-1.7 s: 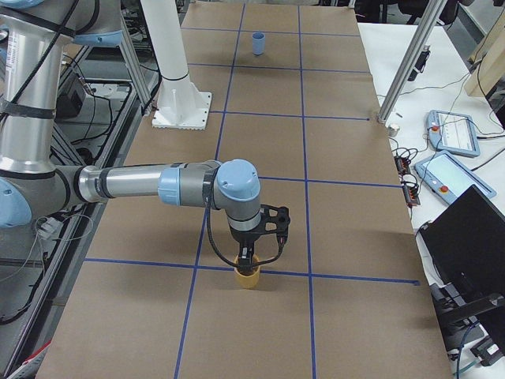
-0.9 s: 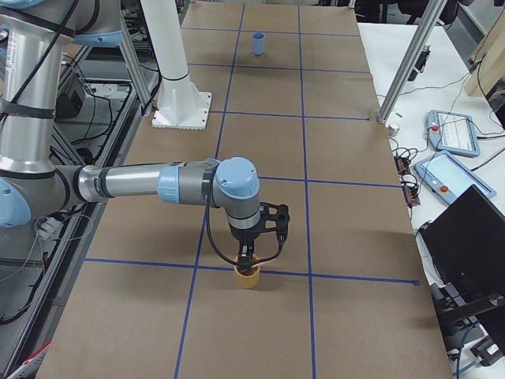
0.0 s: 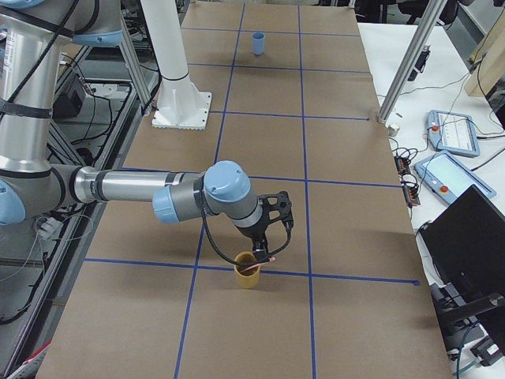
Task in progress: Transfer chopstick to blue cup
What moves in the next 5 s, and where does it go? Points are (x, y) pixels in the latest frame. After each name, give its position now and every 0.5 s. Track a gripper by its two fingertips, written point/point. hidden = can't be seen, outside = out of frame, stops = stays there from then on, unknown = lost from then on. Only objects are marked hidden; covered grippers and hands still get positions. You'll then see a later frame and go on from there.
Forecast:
blue cup: (258, 43) (258, 43) (258, 43) (258, 43) (258, 43) (258, 43) (261, 61) (264, 80) (267, 100) (267, 104) (267, 105)
robot's left gripper: outside outside (269, 20)/(265, 24) (264, 31)/(260, 37) (260, 40)/(259, 42) (259, 41)/(259, 41) (272, 52)/(272, 52) (271, 81)/(271, 82) (268, 97)/(268, 98) (269, 101)/(269, 102) (275, 87)/(271, 96)
robot's right gripper: (264, 227)/(268, 256) (265, 214)/(266, 243) (257, 199)/(254, 227) stops

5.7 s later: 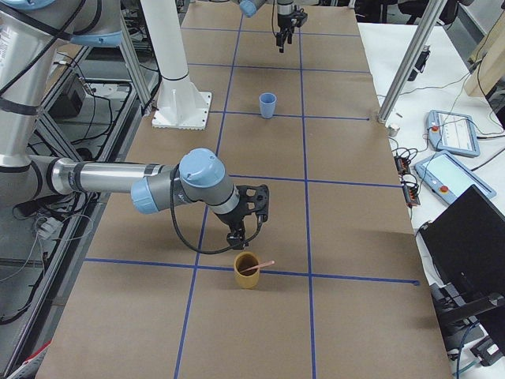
pink chopstick: (256, 267) (256, 267) (256, 267) (256, 267) (256, 267) (256, 267) (256, 266) (259, 257) (264, 237) (270, 217) (275, 190)
yellow cup: (247, 270) (247, 270) (247, 270) (247, 270) (247, 270) (247, 270) (247, 270) (247, 268) (246, 265) (245, 262) (245, 260)
robot's left gripper: (289, 46)/(282, 54) (298, 13)/(288, 20) outside/(283, 5) outside/(282, 4) outside/(282, 4) outside/(283, 4) outside/(283, 4) outside/(283, 4) outside/(283, 3) outside/(283, 3) outside
robot's right gripper: (248, 216)/(246, 245) (248, 236)/(243, 265) (264, 244)/(257, 273) (269, 243)/(261, 269) (268, 254)/(263, 271) (270, 259)/(267, 269) (272, 261)/(271, 264) (272, 254)/(271, 257) (273, 233)/(272, 236) (279, 219)/(278, 222) (304, 177)/(303, 179)

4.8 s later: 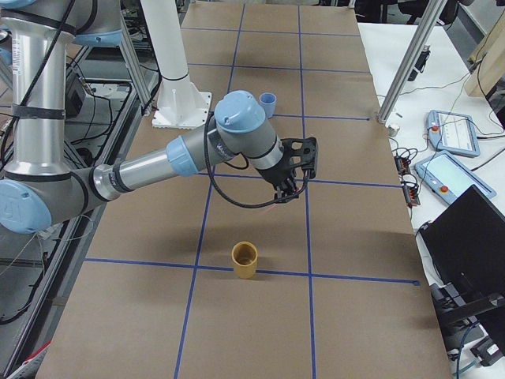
pink chopstick: (273, 204) (278, 166) (282, 128) (287, 90) (284, 89) (280, 93) (276, 97) (275, 98) (275, 98) (275, 98) hidden
robot's right gripper: (295, 195)/(295, 198) (314, 139)/(313, 141) (313, 94)/(312, 96) (302, 80)/(301, 81) (292, 80)/(291, 81) (285, 85)/(284, 86) (282, 89)/(281, 90) (287, 82)/(280, 89) (303, 71)/(293, 82) (322, 96)/(319, 109) (318, 156)/(322, 177)

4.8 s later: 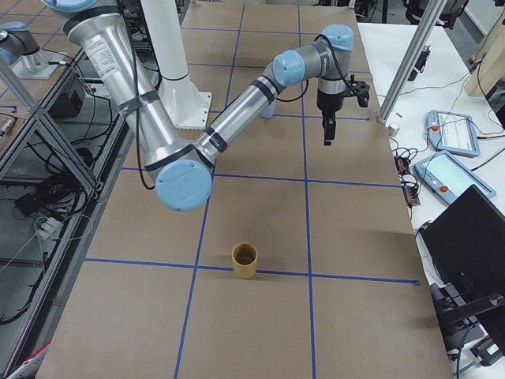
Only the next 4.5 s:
robot's right gripper: (324, 131)/(327, 149) (295, 200)/(297, 225) (251, 245)/(250, 274) (248, 248)/(245, 277) (261, 242)/(257, 270) (262, 240)/(259, 268) (262, 240)/(259, 268) (262, 240)/(258, 268) stops

